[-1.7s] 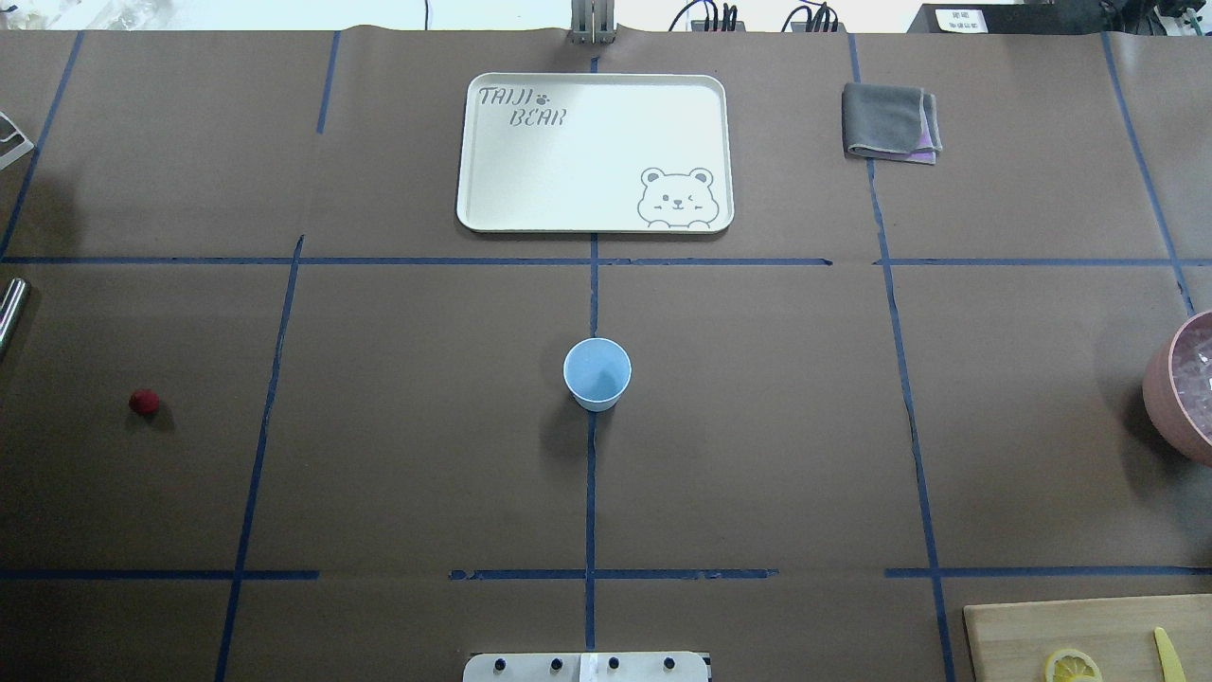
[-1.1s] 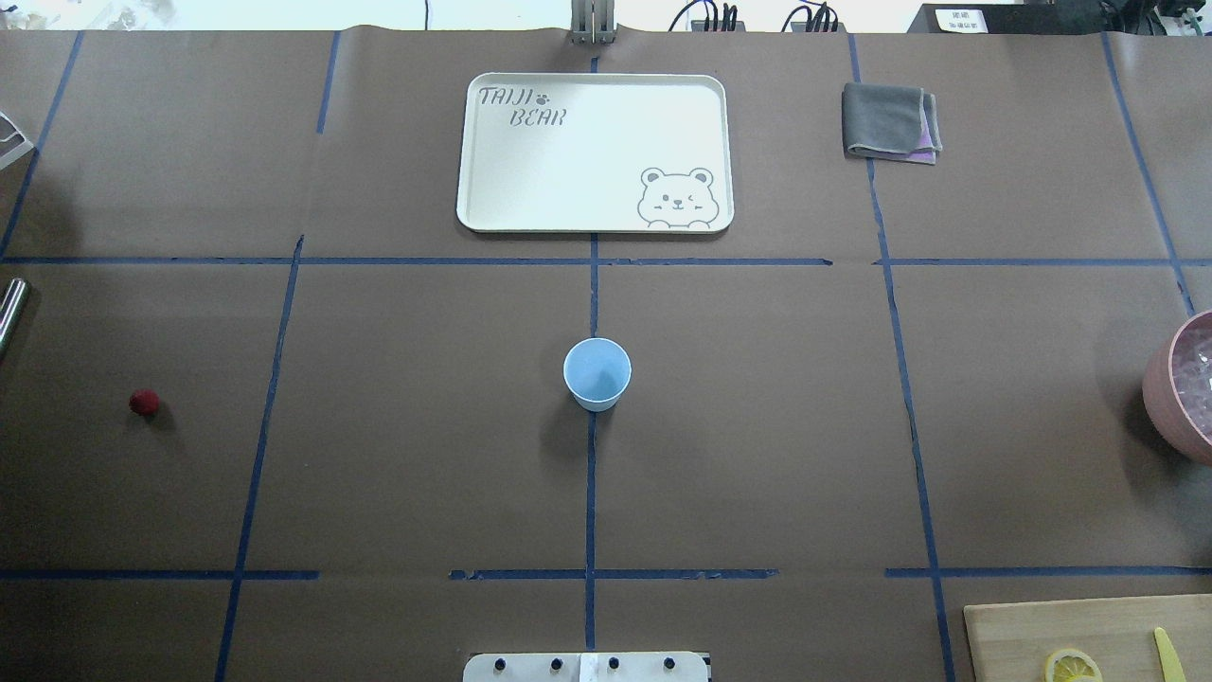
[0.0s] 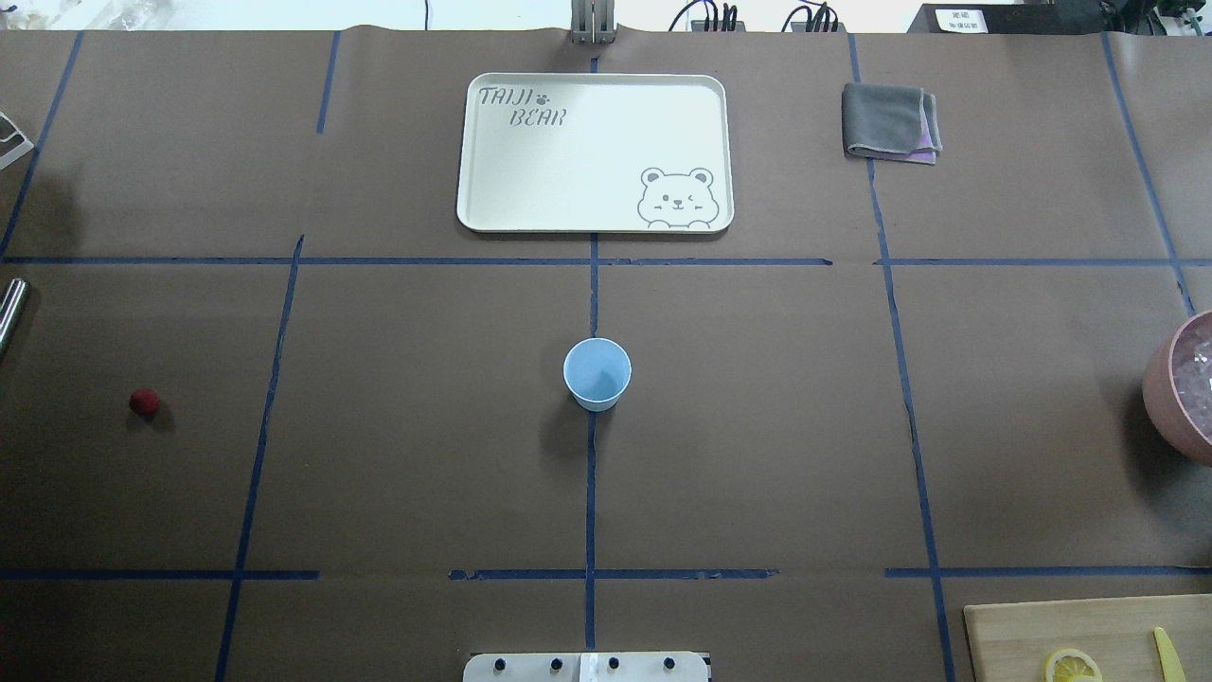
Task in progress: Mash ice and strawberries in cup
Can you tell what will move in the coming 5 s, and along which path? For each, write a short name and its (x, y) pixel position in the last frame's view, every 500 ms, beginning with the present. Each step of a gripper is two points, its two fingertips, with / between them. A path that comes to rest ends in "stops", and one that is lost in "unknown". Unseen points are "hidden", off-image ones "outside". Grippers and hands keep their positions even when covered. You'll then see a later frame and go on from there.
robot's right gripper: outside outside outside outside (1204, 368)/outside (1201, 374)/outside (1210, 385)/outside outside stops

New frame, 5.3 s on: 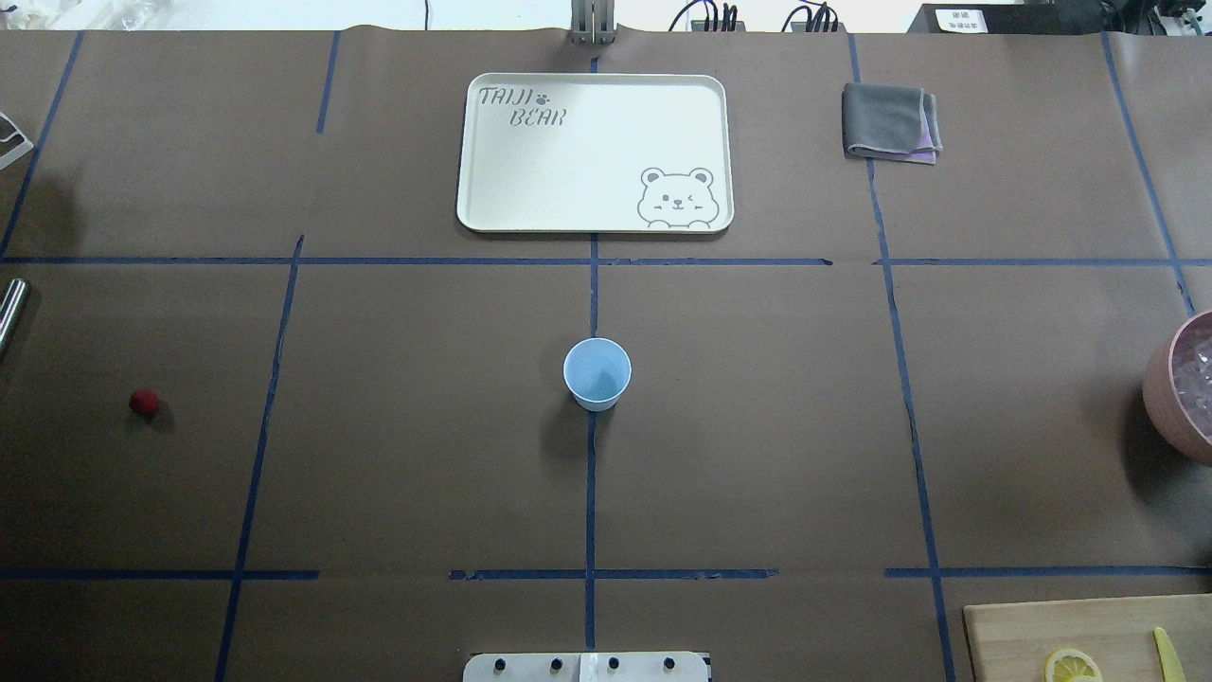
clear ice cube: hidden hidden hidden (1057, 174) (778, 264) (689, 308) (642, 341) (599, 374) (604, 382) stops
robot's right gripper: (1208, 394)/outside outside outside (1068, 183)/(1084, 181) (758, 257)/(777, 257) (593, 341)/(613, 340) (572, 358)/(591, 357) (577, 365)/(596, 363) (573, 366)/(614, 362) (568, 357)/(632, 351) (703, 316)/(786, 308)

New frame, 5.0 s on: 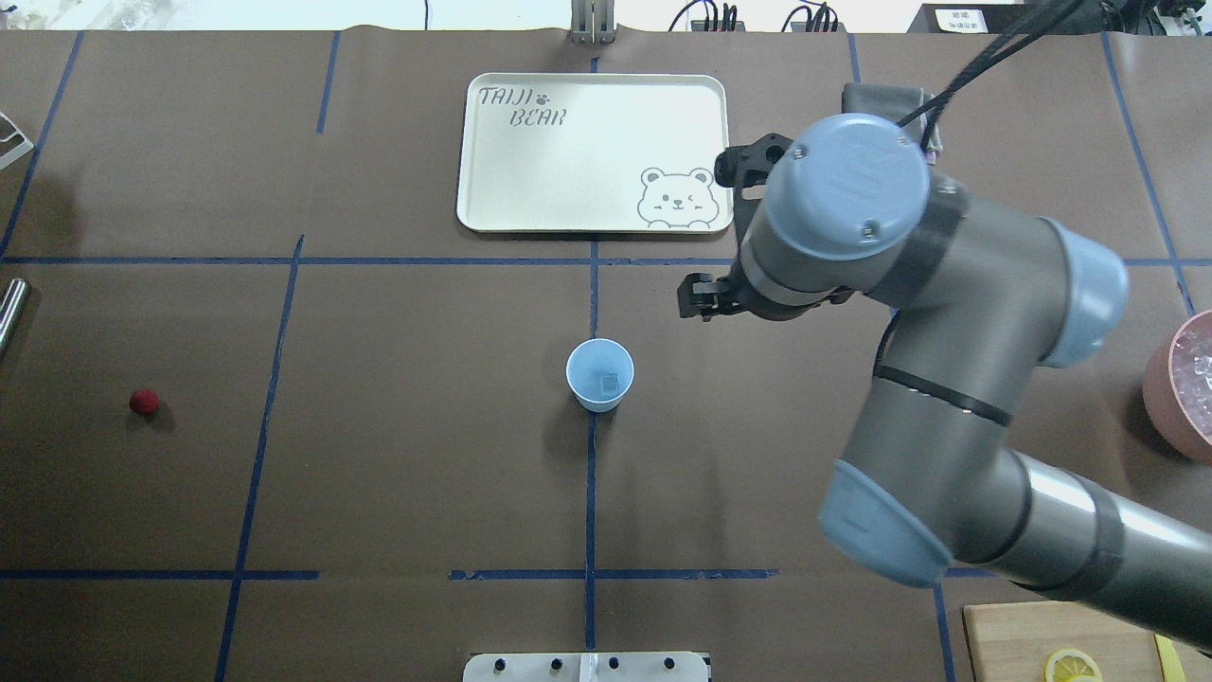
robot's right gripper: (705, 315)/(788, 307) (957, 281)/(1045, 252) (1191, 275)/outside outside outside outside outside outside outside outside outside

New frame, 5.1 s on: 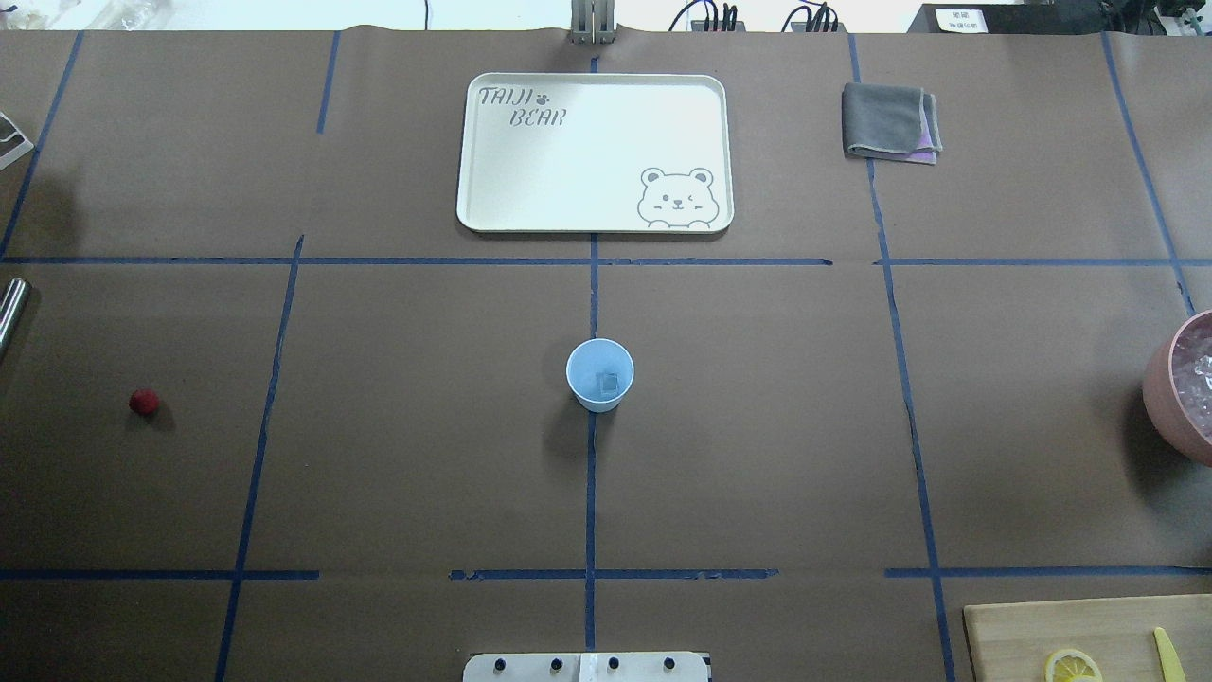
clear ice cube: hidden hidden hidden hidden (631, 326) (605, 364) (600, 373) (596, 375) (587, 383) stops
robot's right gripper: outside outside outside (905, 226)/(922, 225) (642, 312)/(661, 312) (582, 372)/(601, 372) (591, 366)/(609, 366) (580, 361)/(622, 361) (567, 341)/(645, 342) (744, 267)/(825, 264) (1059, 260)/(1137, 243)

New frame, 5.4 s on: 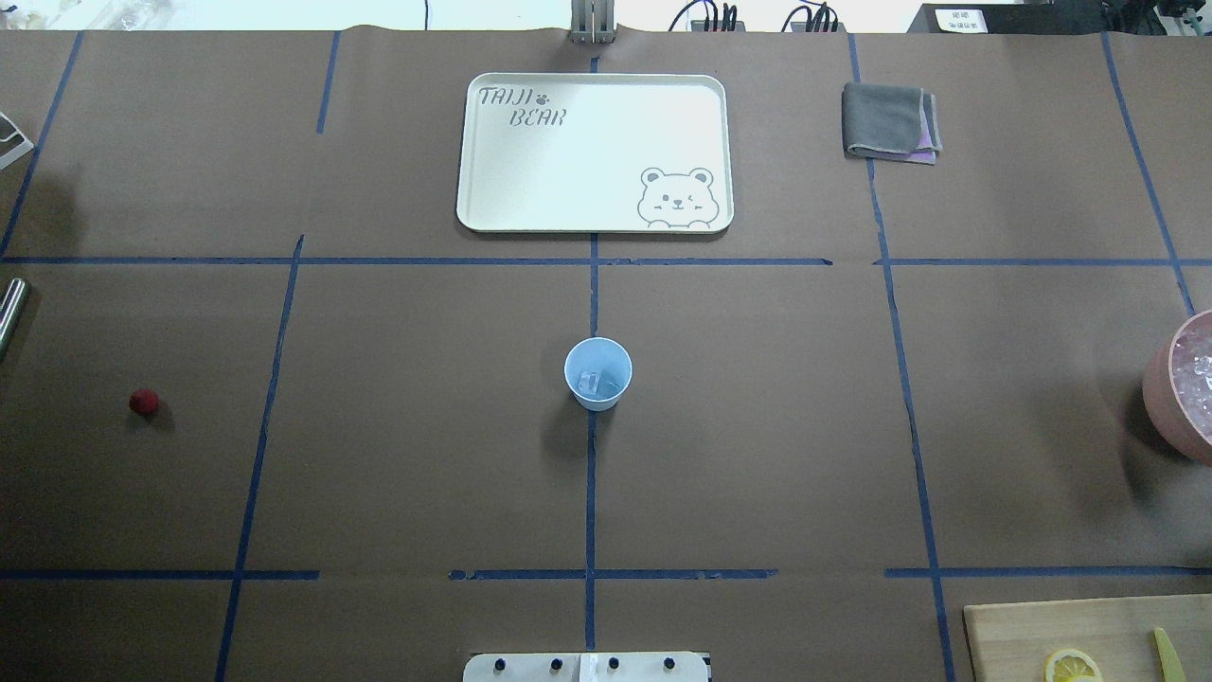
clear ice cube: hidden hidden hidden hidden hidden hidden hidden hidden hidden (1032, 248) (884, 270)
robot's right gripper: outside outside outside (1201, 410)/outside (1205, 421)/outside (1205, 421)/outside (1209, 421)/outside outside outside (1131, 274)/(1148, 273) (845, 270)/(863, 271)

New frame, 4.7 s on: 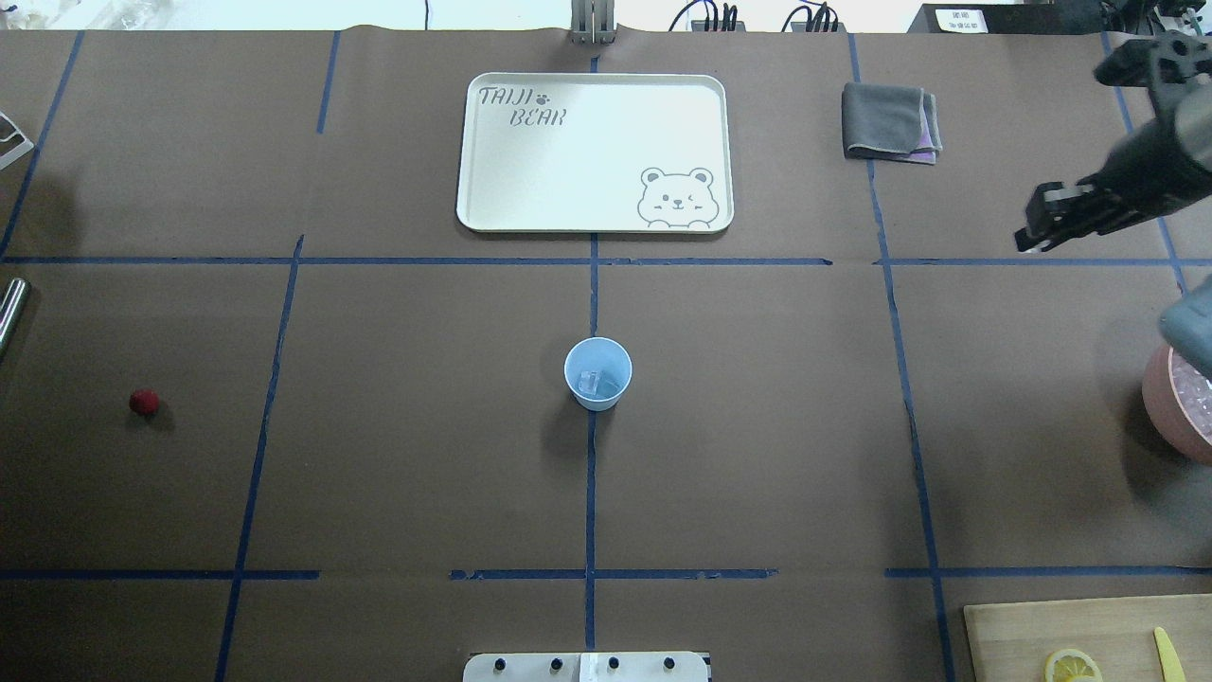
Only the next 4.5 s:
clear ice cube: (1032, 248) (770, 300) (640, 345) (598, 371) stops
robot's left gripper: outside outside outside outside outside outside outside outside/(14, 305) (52, 369)/(129, 359) (100, 384)/(171, 374)
robot's right gripper: (1005, 250)/(1022, 250) (736, 305)/(755, 305) (601, 346)/(620, 346) (588, 364)/(606, 364) (566, 361)/(618, 360) (566, 313)/(647, 315) (762, 203)/(847, 200) (1019, 166)/(1101, 149) (1158, 185)/outside (1181, 201)/outside

